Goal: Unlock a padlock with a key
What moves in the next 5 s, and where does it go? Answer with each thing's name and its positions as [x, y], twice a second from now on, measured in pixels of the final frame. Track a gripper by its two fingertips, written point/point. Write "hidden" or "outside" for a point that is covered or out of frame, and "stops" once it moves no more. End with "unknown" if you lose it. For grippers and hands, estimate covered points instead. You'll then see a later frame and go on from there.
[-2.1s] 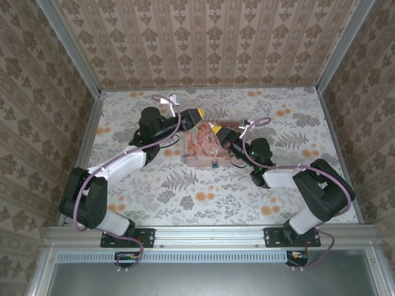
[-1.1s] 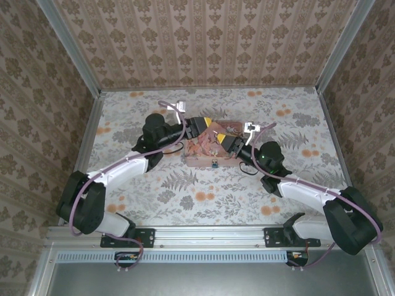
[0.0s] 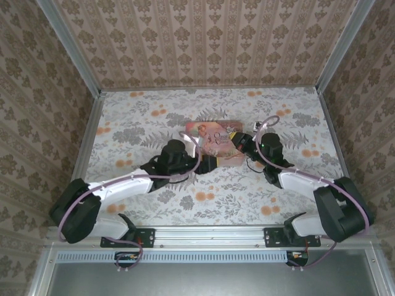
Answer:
pink illustrated box: [214, 143] [214, 143] [215, 142] [217, 140] [219, 137] [219, 136] [219, 136] [219, 135] [219, 135] [219, 134] [216, 133]
robot's left gripper: [210, 156]/[219, 158] [211, 171]/[221, 176] [212, 166]/[222, 170] [214, 159]/[223, 163] [216, 156]/[225, 158] [218, 156]/[227, 158] [219, 156]/[226, 155] [220, 154]/[226, 154] [218, 154]/[224, 153] [218, 153]/[222, 152] [219, 152]/[220, 151]

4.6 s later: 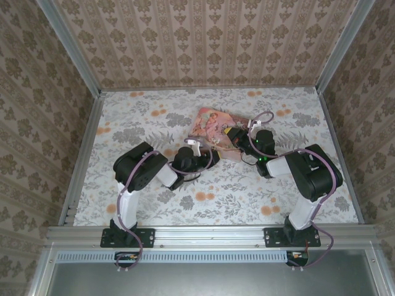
pink illustrated box: [219, 134] [215, 133] [210, 131] [203, 133] stops
small silver key: [223, 129] [224, 131] [225, 133] [215, 166] [211, 170] [209, 165] [207, 159] [207, 158] stops
robot's left gripper: [218, 153]/[222, 152] [219, 151]/[220, 151] [208, 148]/[209, 147] [202, 147]/[202, 147] [202, 149]/[203, 148] stops
robot's right gripper: [227, 128]/[227, 128] [227, 128]/[227, 128] [227, 131]/[227, 131] [217, 168]/[217, 169] [213, 170]/[213, 170] [212, 163]/[212, 163] [210, 159]/[210, 159] [209, 158]/[210, 158] stops

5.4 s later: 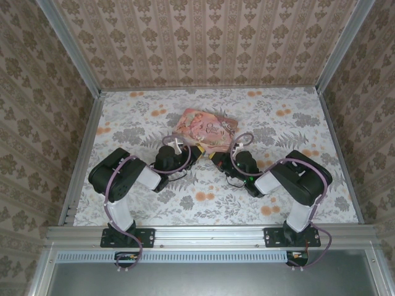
pink illustrated box: [205, 133] [204, 133] [203, 133] [203, 132] [202, 132] [200, 131] [198, 129] [198, 129] [201, 132] [203, 134] [204, 135]
robot's right gripper: [211, 153]/[211, 154] [210, 154]/[210, 154] [209, 153]/[209, 153] [208, 152]/[208, 153] [206, 152]/[206, 152] [203, 149]/[203, 149] [202, 150]/[202, 151] [201, 145]/[205, 154] [205, 157]/[213, 163] [207, 174]/[217, 169] [206, 169]/[213, 163]

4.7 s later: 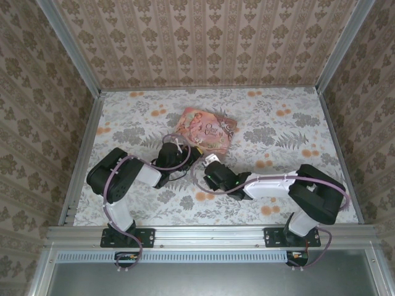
robot's right gripper: [207, 173]/[216, 168] [202, 163]/[209, 158] [202, 158]/[206, 155] [202, 155]/[202, 155] [200, 157]/[200, 156] [201, 155]/[208, 153] [204, 157]/[211, 154] [203, 167]/[210, 163] [202, 157]/[206, 155] [201, 153]/[202, 153] [200, 153]/[200, 153]

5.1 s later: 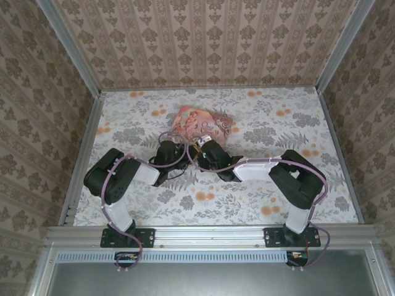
small blue padlock: hidden hidden hidden hidden hidden hidden [197, 153] [198, 155] [201, 154] [203, 151] [204, 148]
small silver key: hidden hidden hidden hidden hidden hidden [197, 159] [198, 161] [201, 159] [202, 157] [204, 154]
robot's left gripper: [199, 150]/[200, 150] [200, 152]/[201, 151] [200, 154]/[200, 153] [200, 155]/[200, 154] [198, 154]/[198, 153] [197, 153]/[198, 152] [198, 152]/[199, 151] [199, 154]/[199, 153] [202, 154]/[203, 154] [201, 166]/[207, 158] [181, 150]/[190, 138]
robot's right gripper: [200, 153]/[200, 153] [198, 157]/[203, 155] [201, 165]/[206, 162] [203, 165]/[207, 162] [203, 160]/[205, 158] [203, 158]/[204, 158] [203, 154]/[203, 154] [202, 160]/[210, 159] [206, 155]/[214, 156] [215, 146]/[222, 149] [216, 137]/[222, 140]

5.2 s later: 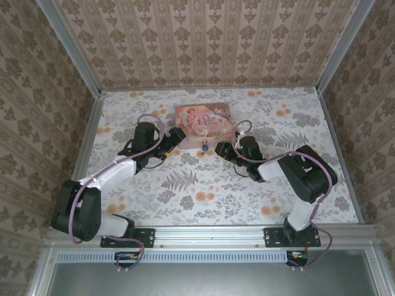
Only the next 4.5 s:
pink illustrated box: [204, 126] [204, 126] [203, 126] [202, 126] [201, 124] [199, 121] [198, 119] stops
small blue padlock: [205, 147] [204, 146] [202, 145] [201, 145] [200, 144] [197, 142] [196, 140] [197, 140] [200, 140] [202, 139]
small silver key: [204, 153] [202, 152] [198, 151] [197, 150] [196, 151] [194, 149] [192, 146] [193, 147] hidden hidden
robot's left gripper: [175, 147]/[185, 134] [175, 147]/[186, 134] [176, 150]/[188, 137] [178, 150]/[189, 137] [179, 150]/[190, 138] [180, 151]/[191, 139] [182, 151]/[193, 140] [185, 145]/[197, 140] [190, 146]/[200, 143] [196, 144]/[205, 142]
robot's right gripper: [216, 144]/[222, 147] [205, 146]/[212, 147] [201, 144]/[205, 145] [202, 145]/[209, 146] [200, 142]/[208, 142] [197, 140]/[200, 140] [198, 139]/[199, 139] [200, 138]/[200, 138] stops

